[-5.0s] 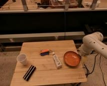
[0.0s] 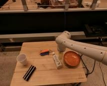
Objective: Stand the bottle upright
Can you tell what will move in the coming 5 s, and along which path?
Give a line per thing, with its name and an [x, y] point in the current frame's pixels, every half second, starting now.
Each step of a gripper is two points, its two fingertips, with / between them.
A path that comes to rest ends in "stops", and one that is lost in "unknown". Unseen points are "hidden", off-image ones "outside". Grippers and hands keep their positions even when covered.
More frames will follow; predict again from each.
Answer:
robot's right gripper: [60, 58]/[59, 47] [59, 58]/[58, 47] [58, 58]/[57, 48] [58, 59]/[57, 48] [57, 59]/[56, 49] [57, 59]/[56, 49] [57, 60]/[57, 50] [57, 60]/[57, 50] [57, 61]/[57, 50] [57, 61]/[57, 51] [55, 60]/[56, 50]

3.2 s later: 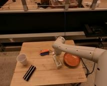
robot's right gripper: [57, 60]/[57, 50] [57, 60]/[57, 50] [57, 61]/[57, 51] [57, 61]/[57, 51] [55, 60]/[57, 50] [54, 60]/[59, 52] [53, 59]/[60, 52] [54, 58]/[62, 53] [51, 60]/[59, 55] stops

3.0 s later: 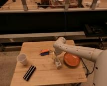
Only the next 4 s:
robot's right gripper: [53, 59]/[60, 52] [54, 58]/[62, 53] [51, 60]/[59, 55] [53, 60]/[60, 54] stops

